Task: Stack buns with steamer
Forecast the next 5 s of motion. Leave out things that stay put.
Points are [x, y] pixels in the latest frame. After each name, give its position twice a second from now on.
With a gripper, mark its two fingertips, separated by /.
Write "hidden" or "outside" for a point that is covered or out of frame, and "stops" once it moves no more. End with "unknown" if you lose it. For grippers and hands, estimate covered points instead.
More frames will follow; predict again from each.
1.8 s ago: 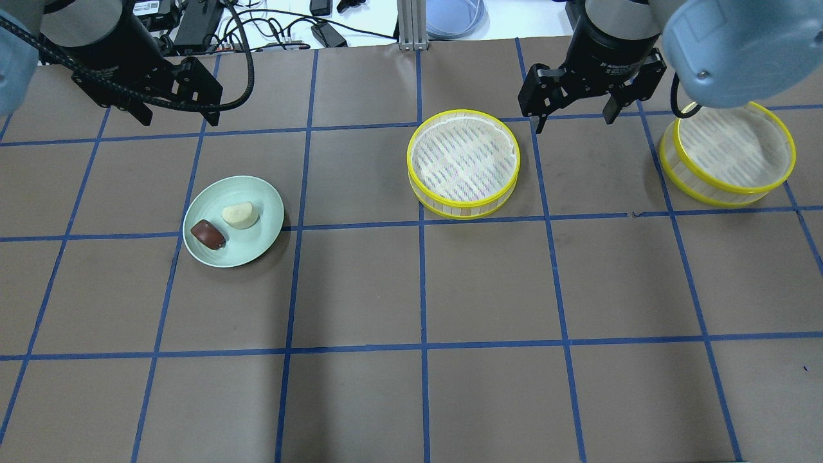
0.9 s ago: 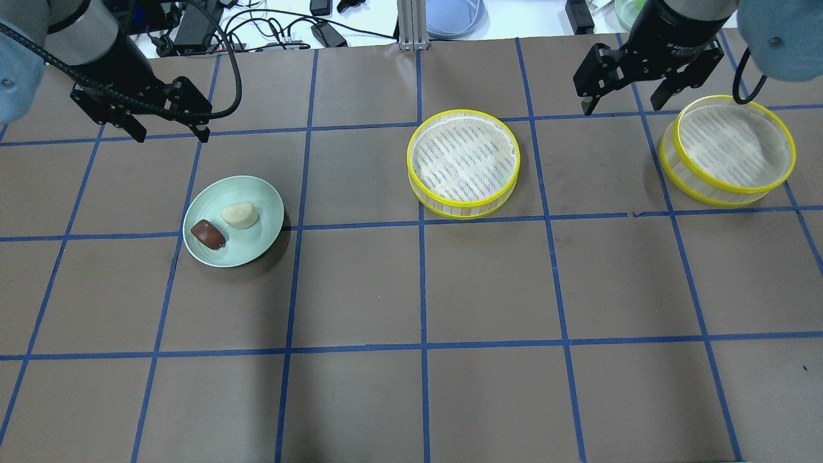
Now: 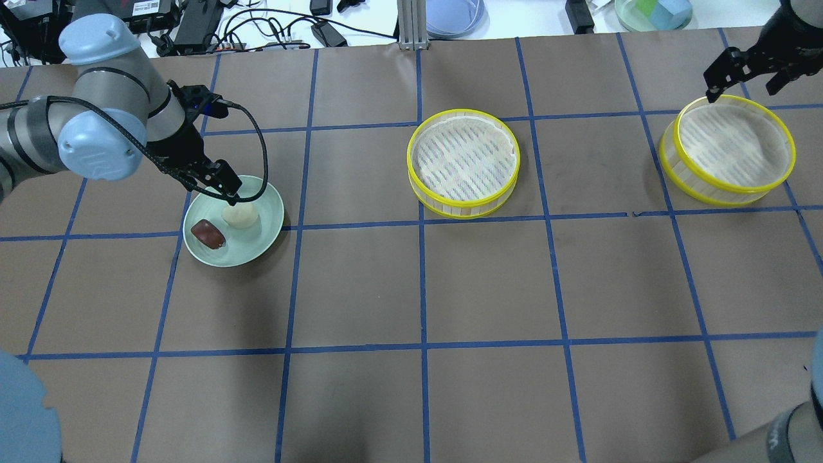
white bun: [239, 215] [239, 215] [239, 215] [236, 193] [243, 156] [315, 132] [388, 130] [423, 143] [431, 162] stops
yellow-rimmed steamer tray: [727, 150] [727, 150] [727, 150] [727, 150] [732, 160] [744, 156] [745, 145] [730, 135] [705, 126] [643, 119] [555, 122]
robot's left gripper: [194, 190]/[234, 203] [208, 198]/[239, 216] [224, 207]/[241, 218] [226, 196]/[230, 198] [233, 153]/[237, 153] [308, 126]/[311, 124] [390, 122]/[392, 120] [423, 147]/[425, 145] [424, 164]/[437, 149] [402, 150]/[433, 114] [292, 127]/[331, 98]
robot's right gripper: [713, 99]/[768, 92] [762, 126]/[809, 122] [772, 145]/[807, 140] [773, 145]/[804, 140] [780, 149]/[785, 148] [792, 141]/[796, 140] [805, 127]/[811, 126] [783, 116]/[788, 115] [764, 107]/[769, 107] [708, 104]/[713, 104] [611, 114]/[616, 114]

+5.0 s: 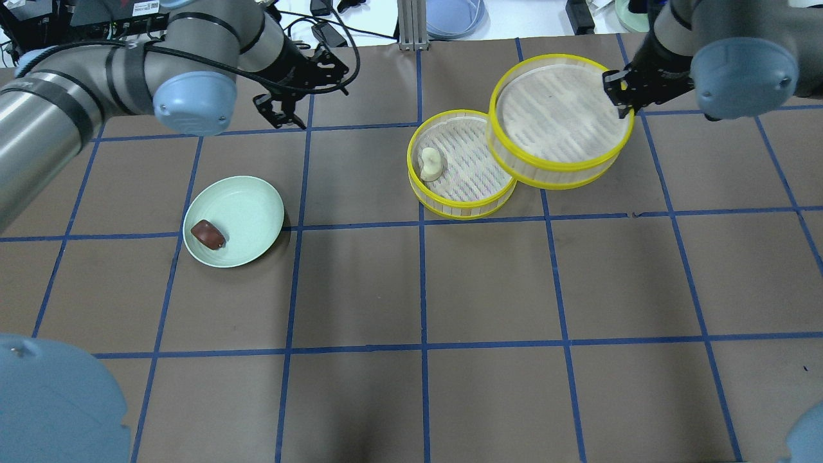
brown bun: [207, 234] [207, 234] [207, 234] [207, 234] [207, 234] [198, 218] [195, 191] [196, 165] [237, 135] [311, 101] [394, 98]
yellow-rimmed steamer tray: [561, 122] [491, 124] [474, 132] [464, 140] [465, 144] stops
robot's left gripper: [303, 126]/[341, 96] [210, 159]/[256, 146] [192, 208]/[236, 213] [188, 220]/[225, 233] [197, 227]/[219, 237] [197, 216]/[202, 218] [191, 184]/[196, 185] [192, 162]/[196, 162] [219, 135]/[223, 134] [304, 97]/[307, 94] [391, 97]/[392, 93]
robot's right gripper: [619, 113]/[624, 113] [545, 122]/[550, 123] [512, 141]/[516, 141] [512, 140]/[517, 141] [521, 140]/[526, 141] [522, 142]/[527, 142] [521, 143]/[526, 144] [516, 143]/[533, 144] [505, 133]/[554, 137] [536, 123]/[595, 126] [565, 135]/[638, 139]

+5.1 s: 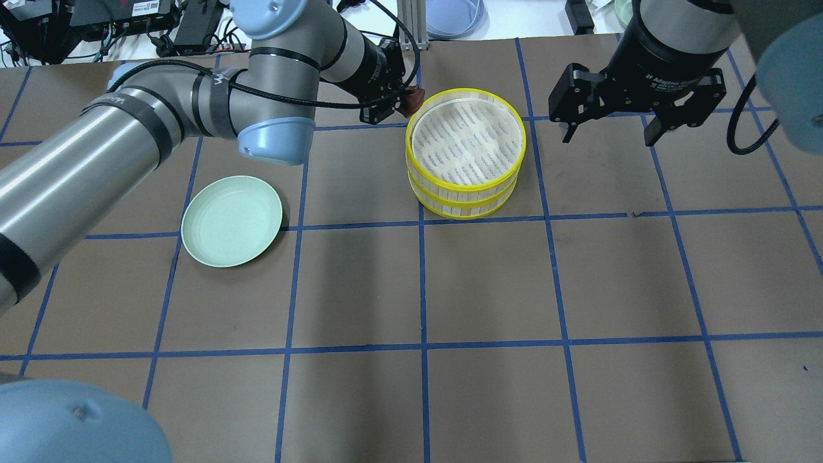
brown bun: [410, 100] [427, 126] [429, 146] stops
robot's left gripper: [405, 103]/[406, 99] [426, 129]/[427, 125] [423, 145]/[427, 126] [401, 129]/[413, 81] [297, 126]/[335, 90] [186, 147]/[243, 138] [158, 155]/[223, 146] [161, 156]/[226, 144] [156, 154]/[222, 145] [159, 164]/[224, 157] [159, 169]/[224, 162]
robot's right gripper: [567, 135]/[642, 139] [574, 123]/[654, 126] [567, 123]/[644, 126] [561, 117]/[635, 120] [559, 118]/[632, 120] [558, 119]/[630, 122] stops

